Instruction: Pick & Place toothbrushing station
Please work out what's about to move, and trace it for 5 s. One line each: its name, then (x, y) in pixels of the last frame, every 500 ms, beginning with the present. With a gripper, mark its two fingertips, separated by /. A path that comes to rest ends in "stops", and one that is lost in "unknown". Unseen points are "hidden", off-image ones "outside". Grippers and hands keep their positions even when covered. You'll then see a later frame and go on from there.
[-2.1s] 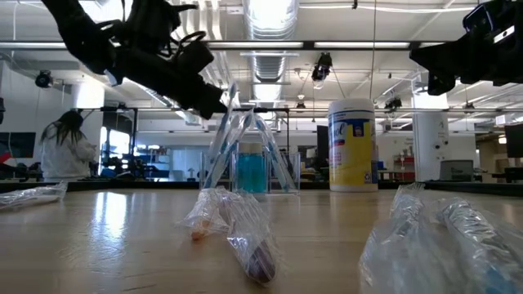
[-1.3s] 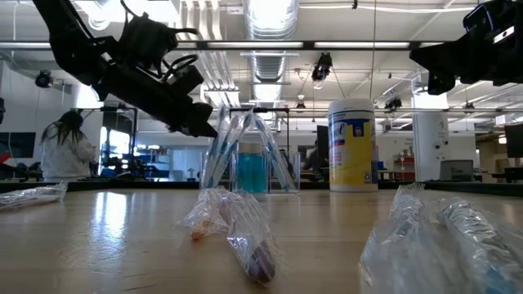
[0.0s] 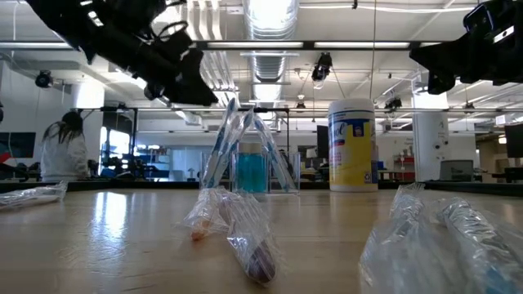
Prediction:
robot's left gripper: (212, 103)/(219, 100) (225, 79)/(230, 75) (245, 86)/(245, 86) (235, 106)/(235, 106) (226, 81)/(229, 81) (190, 60)/(191, 59) (162, 57)/(161, 56) (162, 70)/(162, 70) (217, 56)/(217, 55) (315, 55)/(315, 54) (453, 80)/(461, 75)
robot's right gripper: (410, 54)/(410, 54) (411, 48)/(410, 48) (410, 49)/(410, 49) (410, 49)/(410, 49) (410, 49)/(410, 50) (410, 50)/(410, 50) (410, 46)/(410, 46) (409, 47)/(409, 47) (408, 49)/(408, 49) (408, 58)/(408, 59) (410, 81)/(409, 82)

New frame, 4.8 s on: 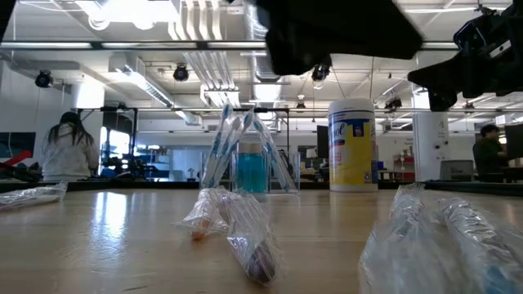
wrapped blue and white toothbrush: hidden hidden hidden hidden (516, 220) hidden hidden hidden hidden hidden (256, 26)
wrapped orange toothbrush: (206, 214) (206, 214) (206, 214) (206, 214) (206, 214) (174, 212) (144, 211) (126, 209) stops
wrapped purple toothbrush: (250, 235) (250, 235) (250, 235) (250, 235) (250, 235) (224, 218) (206, 207) (201, 205) stops
wrapped white toothbrush with blue end: (402, 241) (402, 241) (402, 241) (402, 241) (402, 242) (308, 229) (248, 218) (243, 215) stops
wrapped teal toothbrush: (479, 243) (479, 243) (484, 243) (484, 243) (483, 246) (410, 232) (365, 221) (364, 216) stops
robot's left gripper: (422, 38)/(423, 36) (499, 121)/outside (493, 203)/outside outside outside (521, 246)/outside outside outside outside outside outside
robot's right gripper: (409, 77)/(409, 77) (410, 82)/(410, 82) (408, 65)/(408, 66) (408, 61)/(408, 61) (408, 62)/(408, 63) (408, 63)/(408, 63) (408, 63)/(408, 63) (410, 66)/(410, 67) (422, 69)/(422, 70) (424, 74)/(424, 74) (419, 18)/(416, 21)

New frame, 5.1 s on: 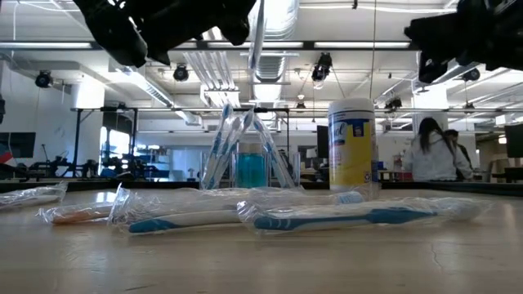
wrapped blue and white toothbrush: (257, 28) (266, 20) (269, 18) (270, 20) (272, 21) (282, 23) (288, 34) (280, 78) (275, 127) (277, 142) (279, 146)
robot's left gripper: outside outside outside outside outside outside outside (175, 18)/(174, 17) (165, 49)/(164, 47) stops
robot's right gripper: (410, 24)/(405, 30) (358, 14)/(349, 31) outside outside outside outside (279, 10)/(278, 11) (268, 69)/(268, 70) (264, 119)/(265, 120) (270, 138)/(270, 138) (275, 141)/(275, 141)

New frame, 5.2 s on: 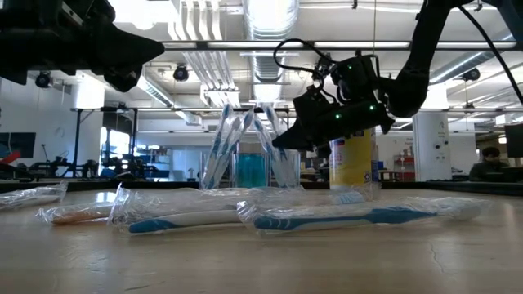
robot's left gripper: (164, 46)/(163, 45) (164, 47)/(163, 45) (164, 53)/(163, 52) (164, 54)/(162, 52) (163, 44)/(163, 44) (151, 42)/(151, 41) (132, 55)/(132, 55) (129, 82)/(129, 82) (133, 94)/(132, 93) (132, 96)/(132, 95) (134, 37)/(133, 37)
robot's right gripper: (273, 146)/(273, 146) (272, 136)/(275, 141) (314, 70)/(313, 76) (384, 51)/(383, 51) (406, 42)/(406, 43) (410, 53)/(410, 53) (414, 55)/(414, 55) (411, 57)/(411, 57) (405, 67)/(405, 67) (405, 74)/(405, 74) (405, 74)/(405, 74)

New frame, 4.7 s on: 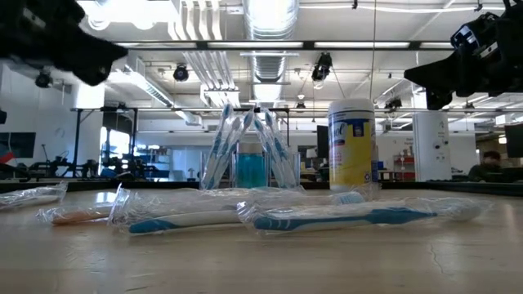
wrapped grey and white toothbrush: (29, 197) (29, 197) (29, 197) (29, 197) (29, 197) (29, 197) (39, 198) (51, 198) (54, 198) (55, 198) (59, 198)
robot's left gripper: (130, 67)/(129, 66) (144, 25)/(144, 25) (113, 79)/(113, 79) (50, 115)/(48, 115) outside outside (27, 221)/(23, 221) (79, 165)/(77, 165) (73, 181)/(55, 180) (77, 211)/(40, 215) (63, 234)/(39, 238)

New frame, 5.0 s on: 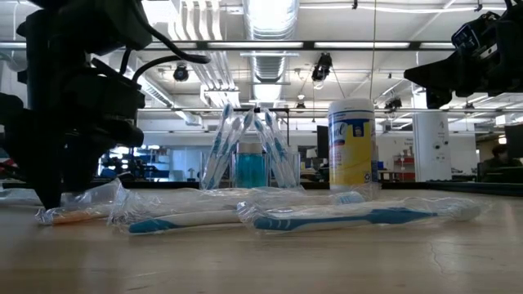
wrapped grey and white toothbrush: (59, 198) (64, 193) (135, 67) (133, 55) (132, 52) (143, 74) (177, 48) (212, 76) (227, 124) (226, 144) (226, 147)
robot's left gripper: (63, 234)/(39, 238) (73, 202)/(71, 202) (152, 51)/(152, 51) (149, 32)/(149, 32) (139, 44)/(139, 44) (142, 71)/(142, 71) (165, 20)/(165, 20) (229, 60)/(229, 60) (235, 102)/(235, 102) (235, 130)/(235, 130) (231, 138)/(232, 138)

